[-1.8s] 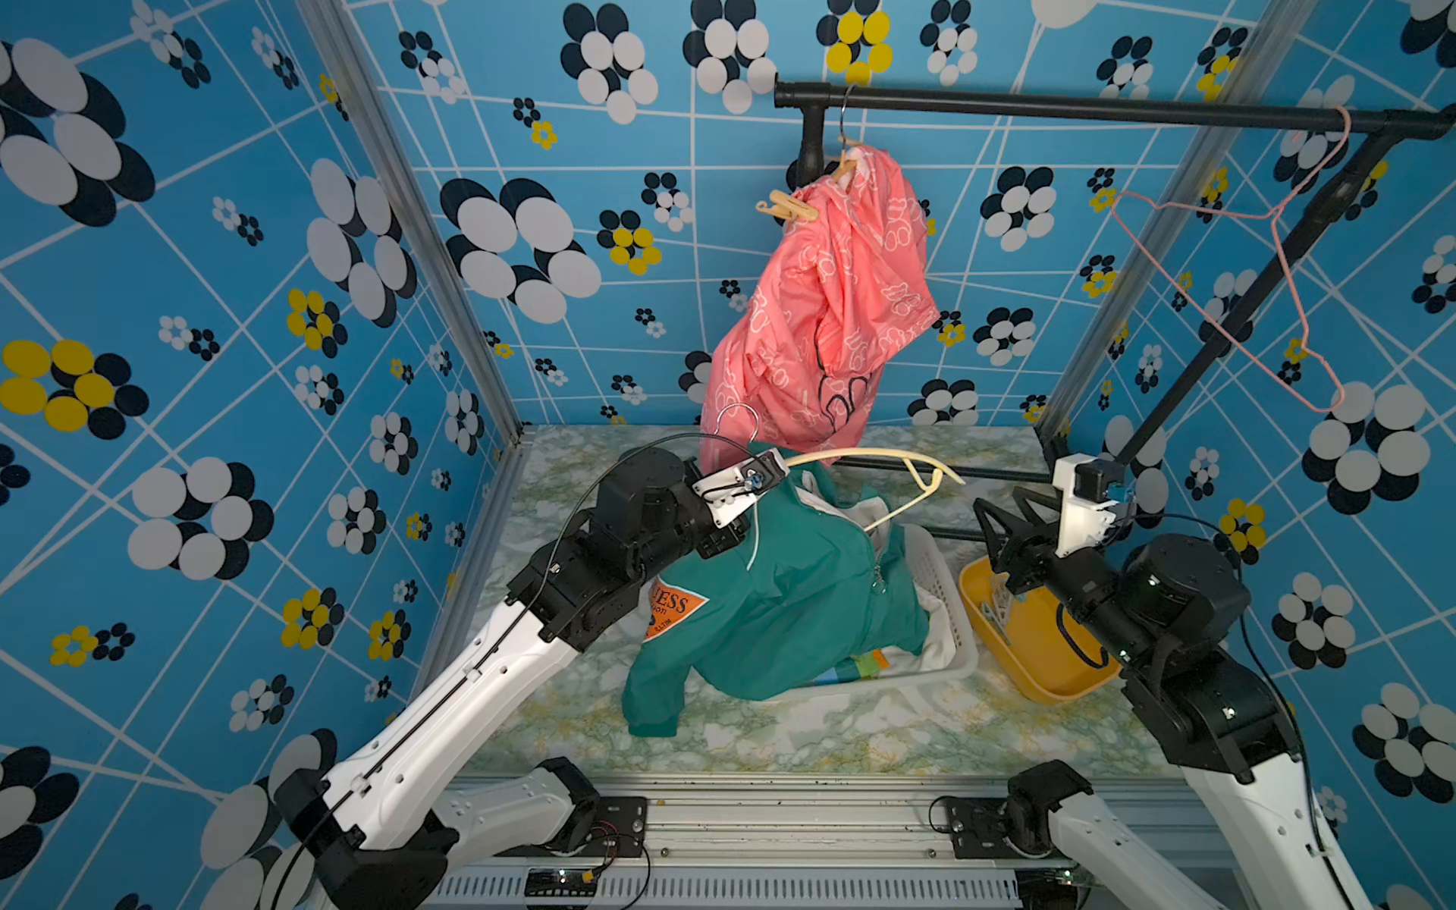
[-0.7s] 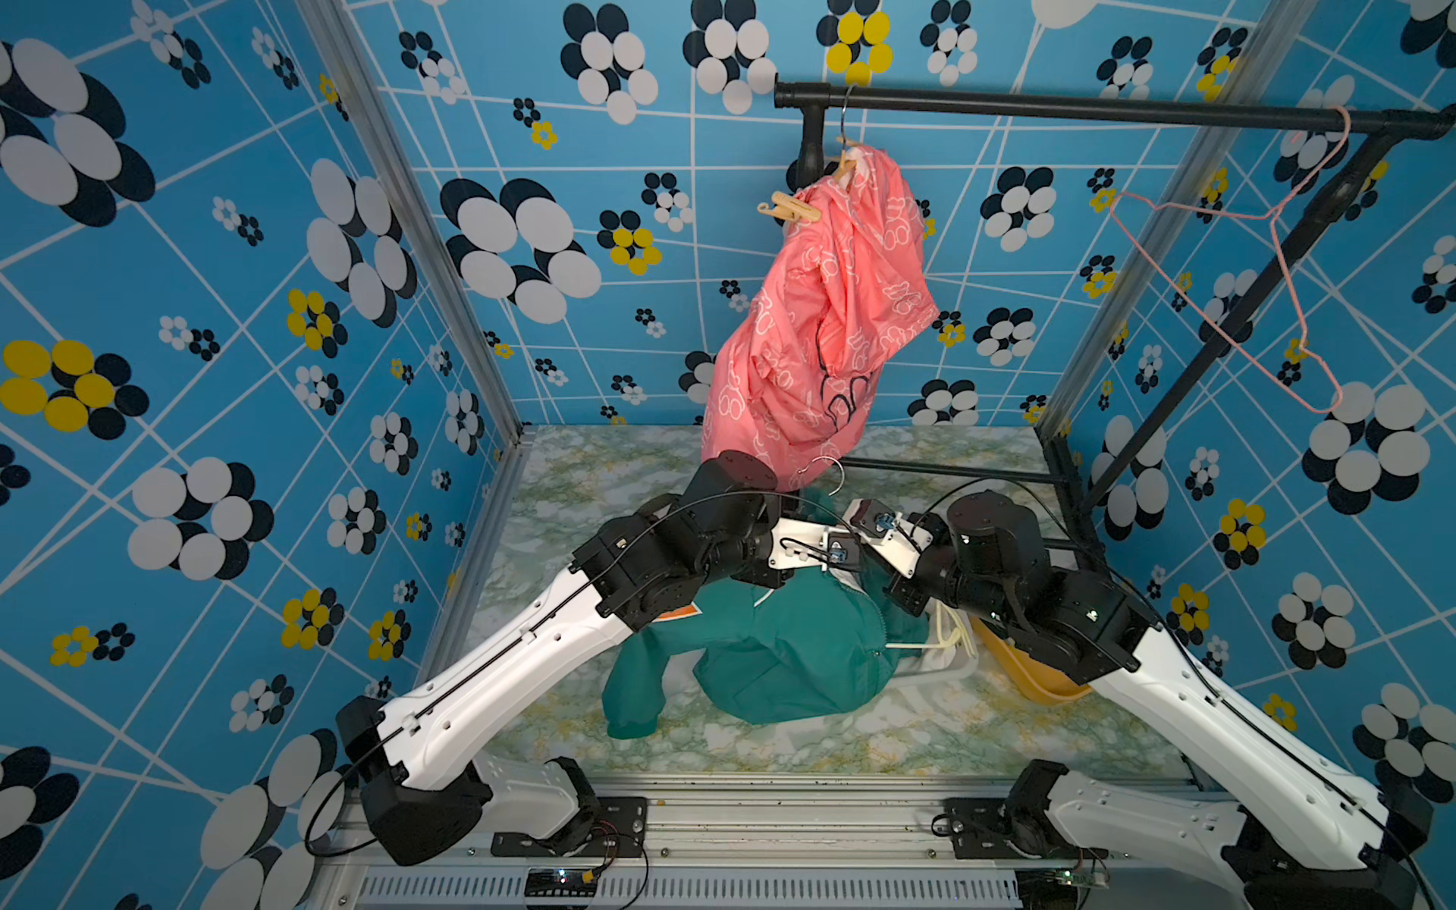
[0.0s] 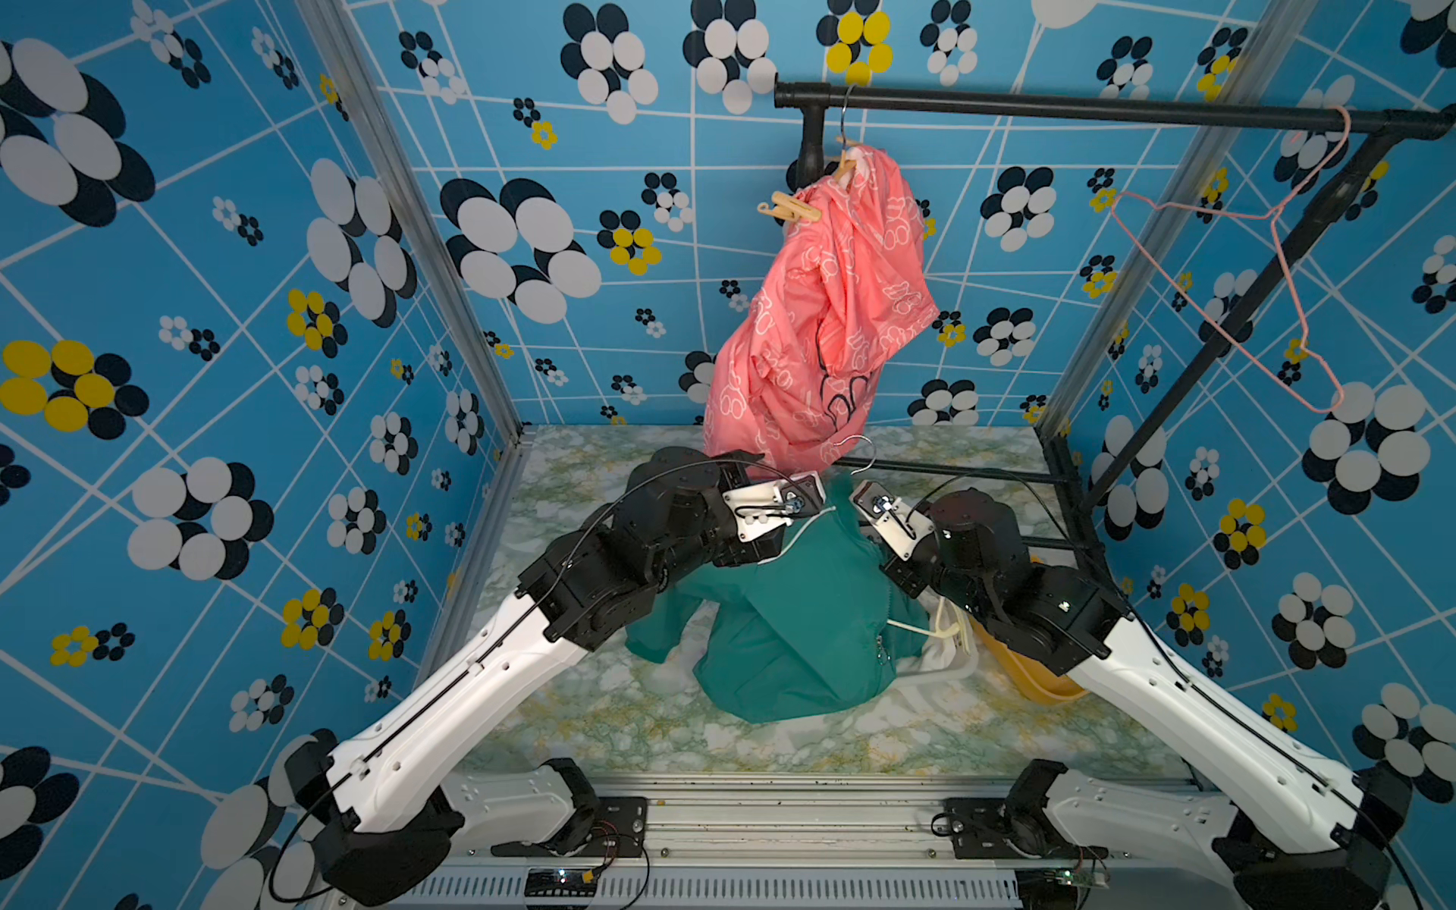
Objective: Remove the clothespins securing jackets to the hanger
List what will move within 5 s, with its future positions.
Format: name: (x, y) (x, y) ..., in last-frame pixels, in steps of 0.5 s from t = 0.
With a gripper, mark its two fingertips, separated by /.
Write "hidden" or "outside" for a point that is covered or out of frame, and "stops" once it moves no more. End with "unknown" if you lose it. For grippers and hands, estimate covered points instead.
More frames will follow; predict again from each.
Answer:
green jacket: (785, 601) (792, 598) (779, 583) (774, 580) (777, 578) (780, 561) (808, 588) (844, 592) (847, 570) (839, 590) (867, 553)
cream plastic hanger: (865, 562) (867, 557) (867, 553) (869, 551) (880, 541) (928, 521) (976, 476) (1003, 470) (1013, 473) stops
pink jacket: (819, 323) (819, 323) (819, 323) (819, 323) (819, 321) (824, 310) (817, 318) (816, 330) (833, 308) (841, 301) (837, 296)
beige clothespin: (787, 207) (787, 207) (787, 207) (787, 207) (787, 207) (778, 202) (772, 195) (784, 204) (809, 214) (825, 218) (833, 221)
robot's left gripper: (763, 459)/(785, 516) (795, 489)/(826, 532) (818, 494)/(862, 524) (832, 493)/(835, 494) (802, 461)/(804, 463) (689, 416)/(692, 417) (814, 476)/(816, 478) (953, 482)/(955, 485) (878, 456)/(880, 460) (891, 433)/(893, 436) (911, 368)/(914, 370)
robot's right gripper: (878, 523)/(882, 519) (881, 518)/(885, 515) (874, 517)/(877, 514) (874, 519)/(877, 516) (889, 521)/(893, 517) (975, 528)/(980, 526) (1016, 483)/(1021, 482) (1058, 494)/(1063, 494) (1064, 501)/(1070, 502) (1064, 508)/(1070, 509) (1063, 514)/(1068, 515)

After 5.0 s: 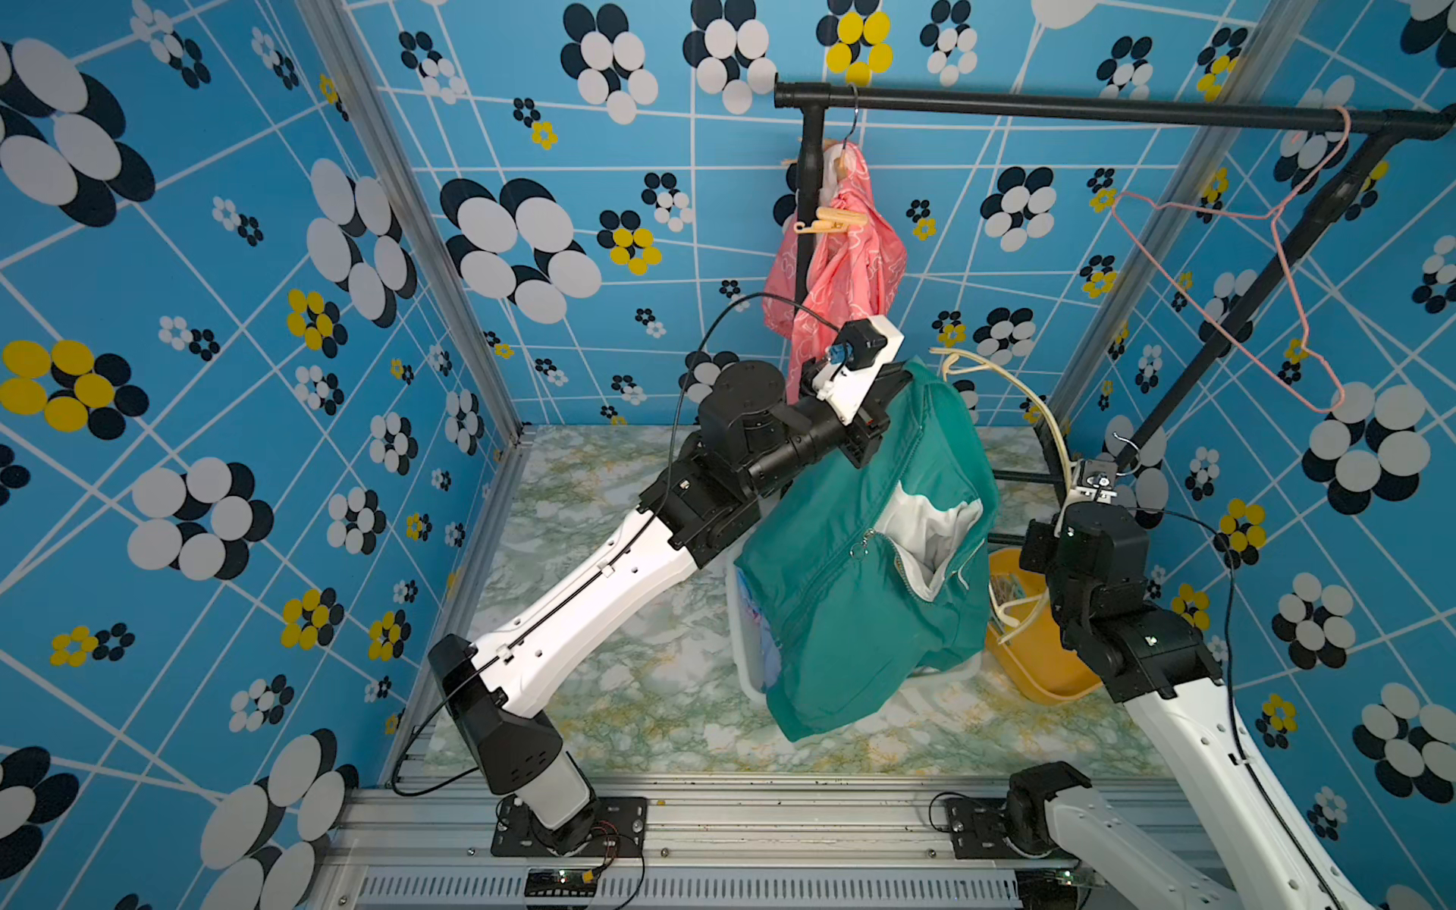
green jacket: (867, 553) (878, 523) (874, 573) (889, 598) (876, 597) (871, 597) stops
cream plastic hanger: (1019, 482) (1024, 485) (1026, 482) (1019, 485) (1024, 483) (1019, 483) (1008, 484) (996, 484) (958, 489) (940, 489) (940, 480)
pink jacket: (837, 296) (835, 291) (835, 303) (833, 314) (833, 317) (833, 318) (834, 316) (835, 314) (837, 318) (828, 323) (819, 325)
beige clothespin: (833, 221) (828, 221) (830, 221) (833, 221) (828, 219) (826, 218) (827, 218) (828, 218) (826, 218) (808, 214) (785, 205)
robot's left gripper: (910, 367)/(912, 369) (913, 324)/(916, 326) (882, 423)/(884, 426) (841, 579)/(843, 581) (803, 592)/(805, 593) (776, 523)/(825, 560) (888, 579)/(918, 615) (859, 548)/(900, 590) (917, 400)/(956, 422) (935, 428)/(975, 435) (987, 414)/(994, 414)
robot's right gripper: (1063, 514)/(1068, 515) (1065, 516)/(1070, 517) (1079, 521)/(1085, 522) (1073, 519)/(1079, 521) (1081, 521)/(1087, 522) (1081, 522)/(1087, 523) (1076, 508)/(1082, 509) (1060, 508)/(1066, 508) (1016, 498)/(1022, 497) (998, 479)/(1004, 478) (997, 490)/(1003, 489)

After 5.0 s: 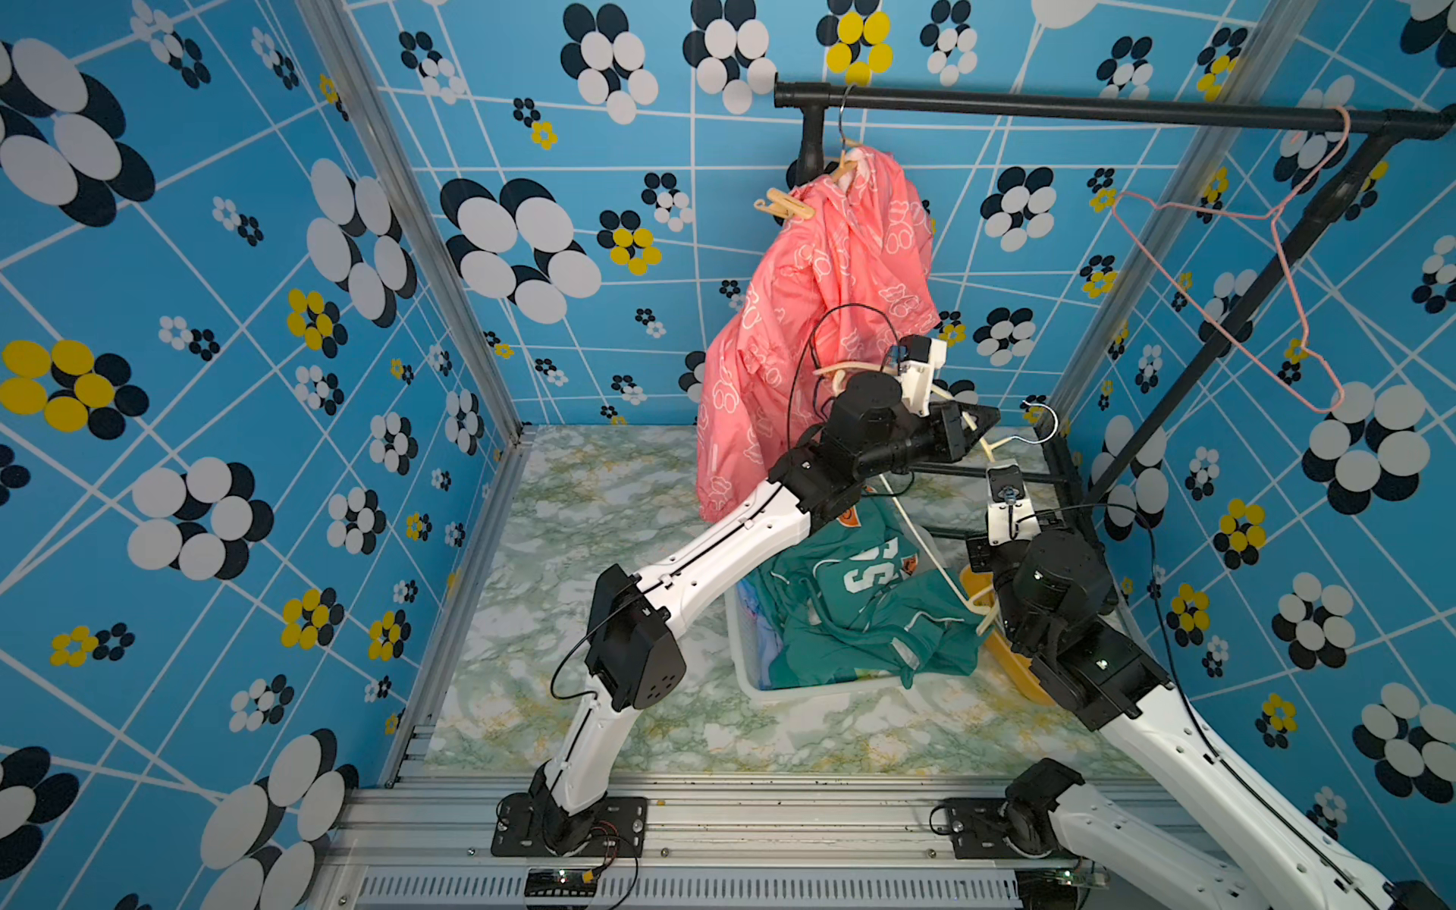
cream plastic hanger: (940, 480) (936, 463) (933, 453) (934, 453) (935, 453) (1035, 378) (1118, 291) (1108, 224) (1121, 228) (1128, 229) (1182, 249)
beige clothespin: (785, 205) (770, 195) (758, 187) (759, 187) (760, 187) (767, 192) (774, 196) stops
robot's left gripper: (987, 414)/(994, 414) (940, 378)/(943, 377) (932, 363)/(934, 361) (938, 370)/(940, 368) (941, 373)/(945, 368) (917, 384)/(961, 384) (840, 442)/(903, 471) (762, 488)/(827, 509) (735, 499)/(803, 515) (735, 501)/(803, 517) (730, 488)/(801, 512)
robot's right gripper: (997, 490)/(1003, 489) (1031, 504)/(1082, 498) (978, 511)/(1021, 500) (964, 513)/(998, 502) (972, 509)/(976, 508) (1034, 501)/(1040, 501) (1158, 396)/(1166, 397) (1138, 317)/(1146, 316) (1157, 306)/(1165, 306) (1147, 297)/(1154, 296) (1228, 320)/(1236, 320)

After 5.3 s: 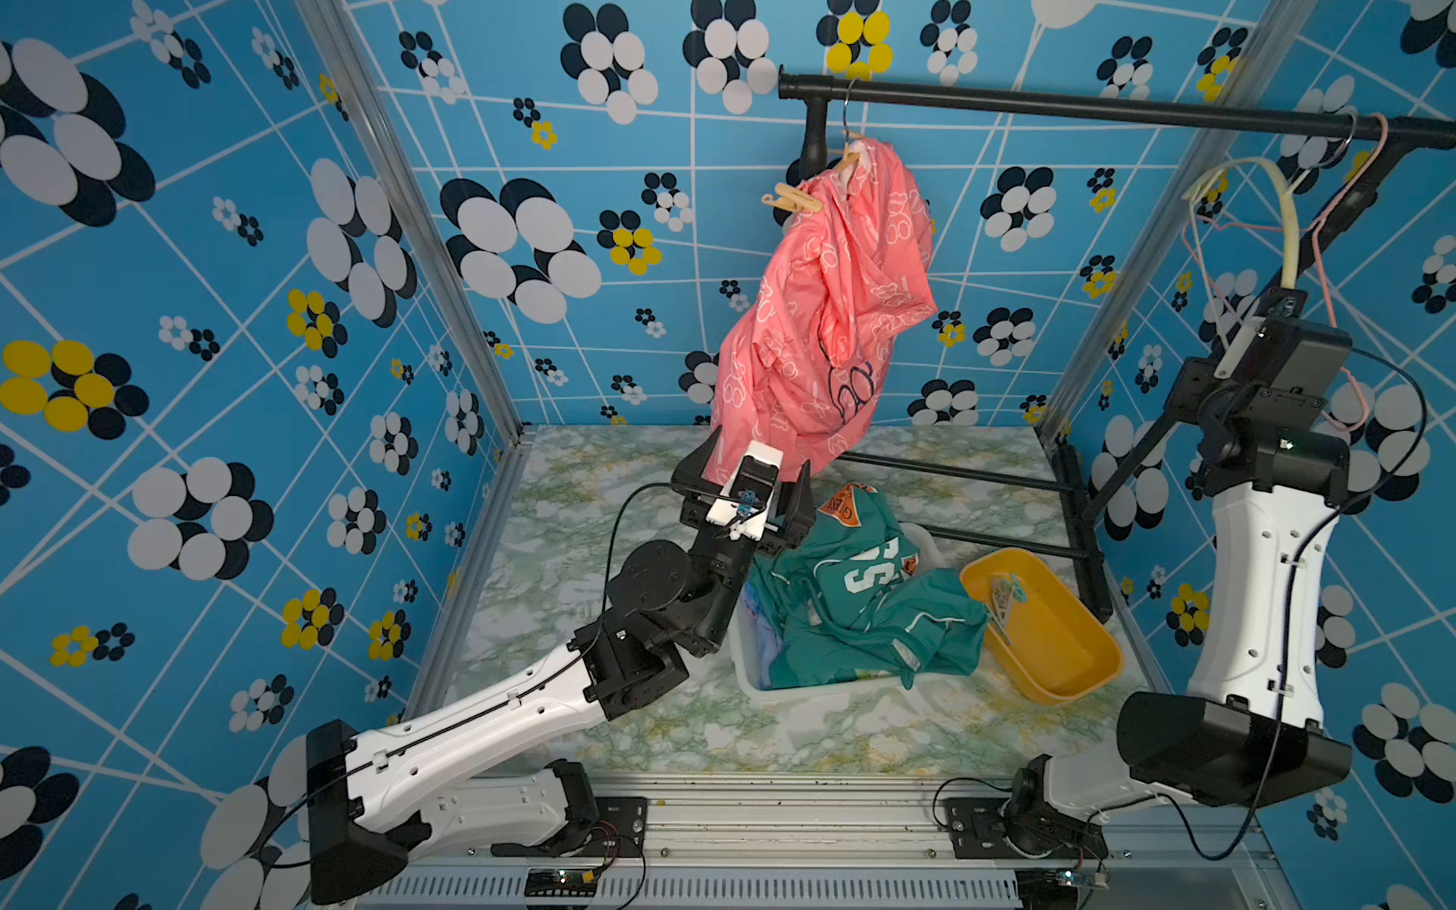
pink jacket: (826, 316) (826, 320) (826, 323) (826, 321) (825, 323) (833, 318) (878, 320) (948, 328) (988, 322) (972, 332) (966, 321)
wooden hanger: (846, 173) (846, 173) (846, 173) (846, 173) (846, 173) (859, 170) (916, 174) (992, 190) (1027, 197) stops
beige clothespin: (792, 200) (792, 200) (792, 200) (792, 200) (792, 200) (804, 197) (858, 204) (936, 231) (988, 251) (1012, 252) (1021, 250)
beige clothespin: hidden hidden hidden hidden hidden hidden (924, 140) (991, 153) (1011, 158) (990, 168) (991, 154)
pink wire hanger: (1297, 280) (1290, 279) (1282, 278) (1265, 282) stops
robot's left gripper: (724, 428)/(806, 462) (729, 286)/(805, 316) (808, 267)/(825, 275) (832, 286)/(870, 309) (718, 248)/(773, 270) (768, 260)/(805, 277) (827, 263)/(835, 268) (903, 296)/(910, 302) (986, 345)/(1022, 386) (952, 405)/(985, 455) (859, 419)/(905, 467)
robot's right gripper: (1196, 373)/(1252, 384) (1152, 397)/(1209, 411) (1063, 416)/(1108, 420) (1053, 427)/(1097, 431) (1046, 435)/(1089, 439) (1053, 442)/(1098, 447) (1057, 450)/(1103, 457) (1051, 366)/(1091, 376) (1015, 324)/(1055, 323) (1032, 293)/(1080, 296) (1024, 294)/(1036, 294)

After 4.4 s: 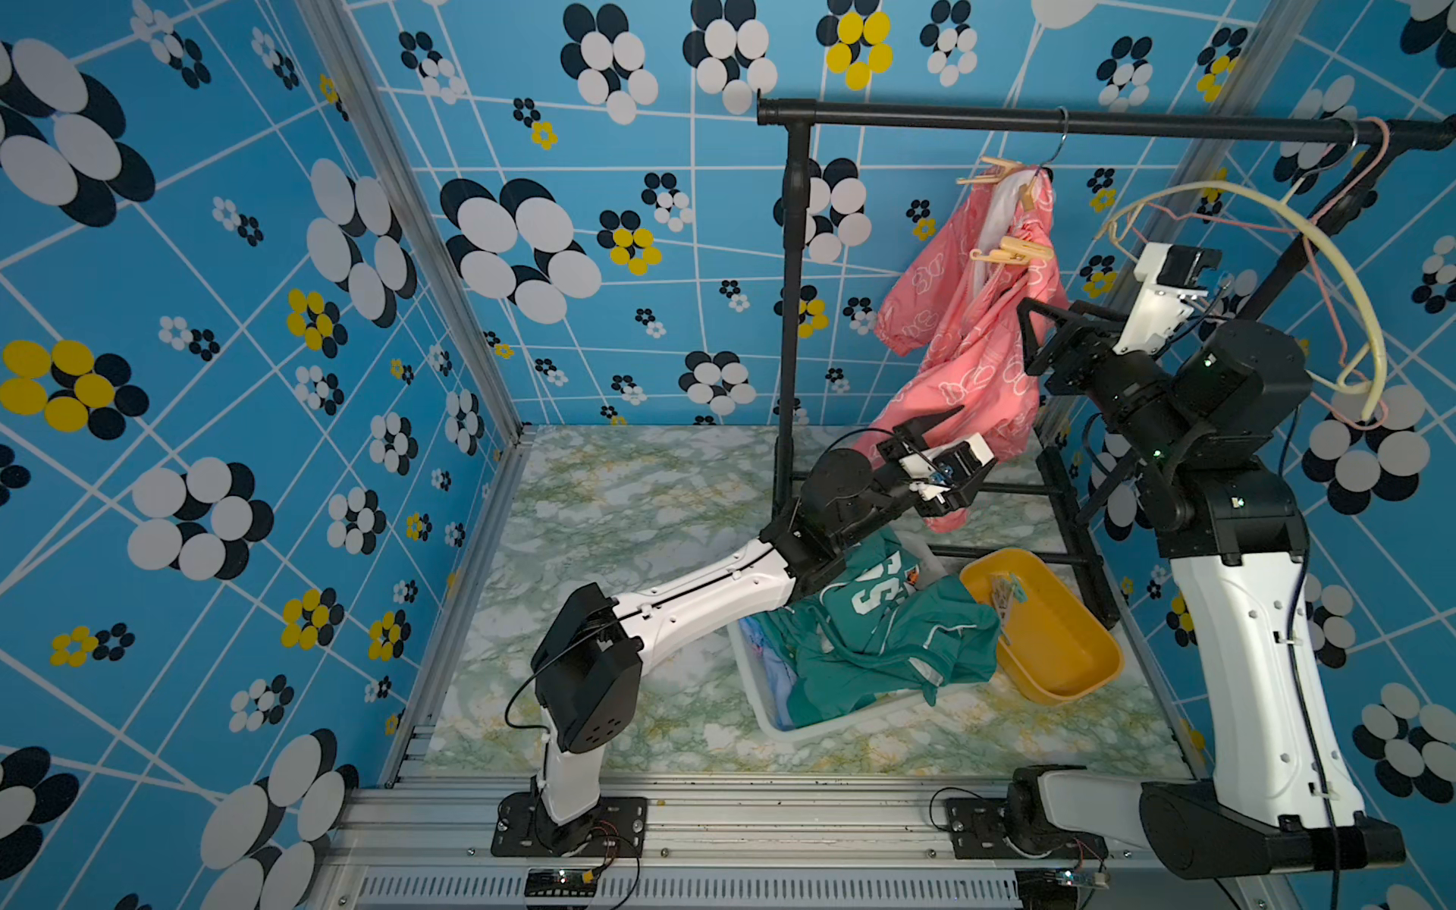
cream plastic hanger: (1269, 278) (1269, 278) (1269, 278) (1263, 282) (1244, 282) stops
pink jacket: (974, 334) (967, 323) (960, 312) (962, 307) (960, 364) (960, 437) (869, 491) (837, 535) (847, 537) stops
wooden hanger: (1022, 200) (1026, 196) (1031, 191) (1065, 187) (1035, 250) (1033, 348) (905, 419) (840, 471) stops
beige clothespin: (1010, 253) (1019, 250) (1028, 248) (1058, 268) (1042, 323) (1053, 439) (944, 485) (883, 523) (880, 526) (870, 528) (873, 541)
beige clothespin: (990, 171) (991, 157) (992, 143) hidden (990, 207) (969, 293) (846, 382) (778, 446) (782, 450) (775, 452) (796, 442)
robot's left gripper: (965, 409)/(996, 458) (883, 414)/(926, 462) (770, 439)/(826, 479) (760, 455)/(814, 489) (739, 453)/(794, 483) (756, 452)/(805, 479) (683, 414)/(718, 415) (715, 441)/(729, 419) (763, 458)/(766, 424) (774, 430)/(772, 399) (798, 392)/(797, 388)
robot's right gripper: (1022, 304)/(1071, 306) (1024, 294)/(1048, 295) (1024, 287)/(1032, 287) (1049, 302)/(1059, 301) (1039, 358)/(1048, 357) (1036, 463)/(1044, 460) (942, 506)/(949, 501) (896, 535)/(902, 529) (901, 534)/(907, 528) (891, 534)/(897, 528) (896, 552)/(902, 546)

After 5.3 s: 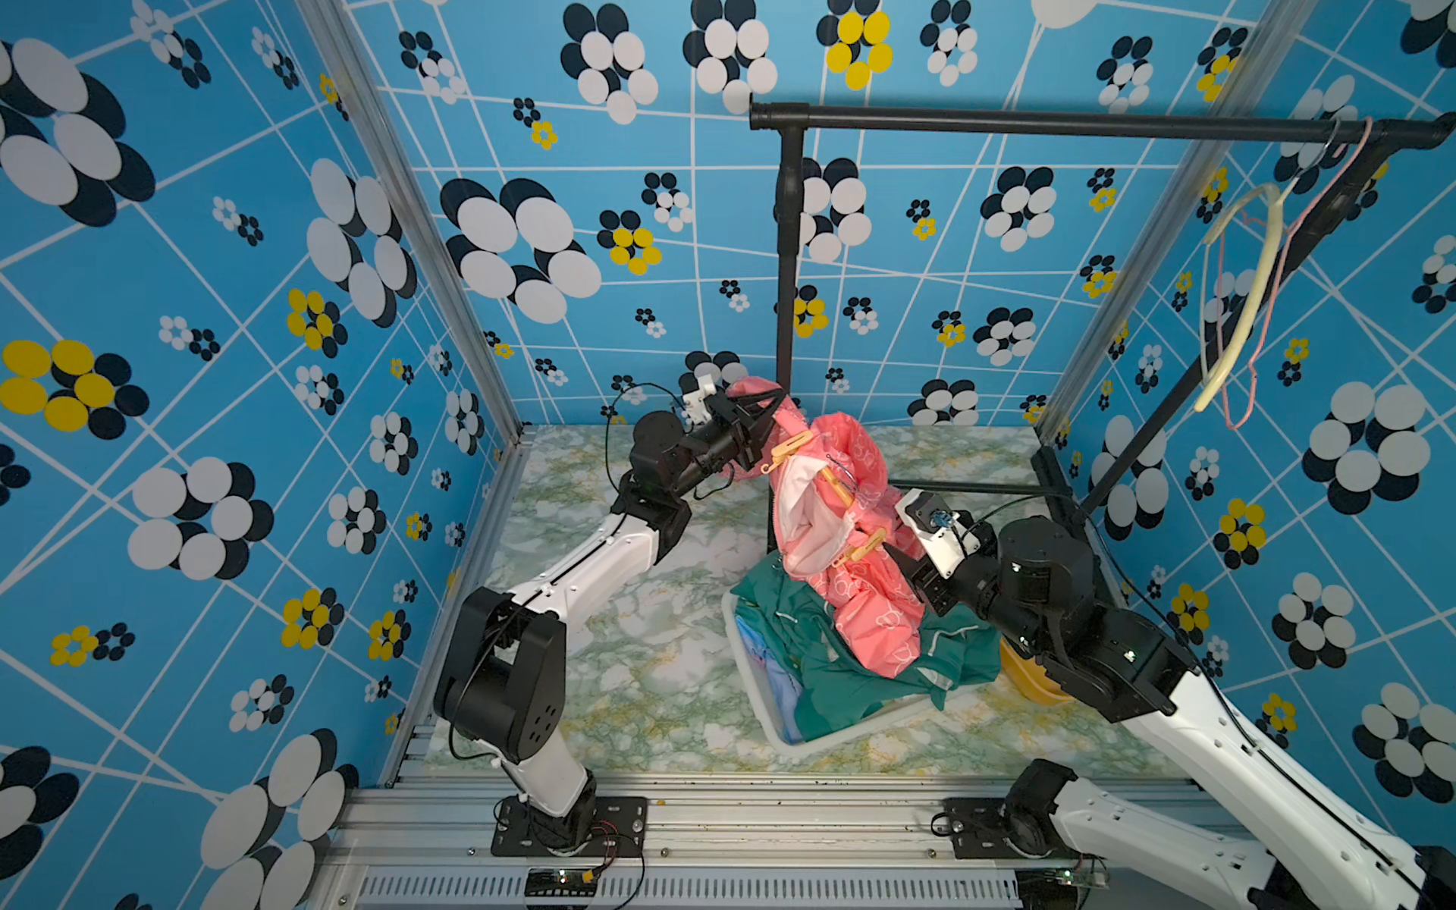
pink jacket: (837, 519) (826, 507) (819, 500) (819, 498) stops
wooden hanger: (830, 475) (814, 460) (808, 455) (808, 454) (809, 450) (812, 446) (812, 448) (818, 443) (829, 437) stops
beige clothespin: (865, 546) (855, 519) (851, 510) (851, 505) (854, 502) (856, 500) (859, 499) (860, 493) (874, 487) (886, 485) (887, 485)
beige clothespin: (789, 450) (767, 435) (758, 430) (758, 429) (758, 426) (760, 423) (762, 423) (768, 421) (778, 420) stops
robot's left gripper: (784, 396)/(783, 392) (755, 387)/(754, 383) (740, 382)/(738, 378) (740, 381)/(738, 377) (739, 376)/(738, 372) (741, 376)/(740, 372) (744, 376)/(742, 372) (744, 375)/(742, 371) (761, 374)/(759, 370) stops
robot's right gripper: (885, 545)/(917, 514) (845, 553)/(872, 523) (836, 541)/(877, 505) (817, 532)/(862, 498) (845, 506)/(897, 479) (868, 510)/(921, 478) (825, 537)/(879, 496) (831, 506)/(886, 478) (868, 503)/(918, 477) (884, 486)/(902, 477) (887, 489)/(895, 485)

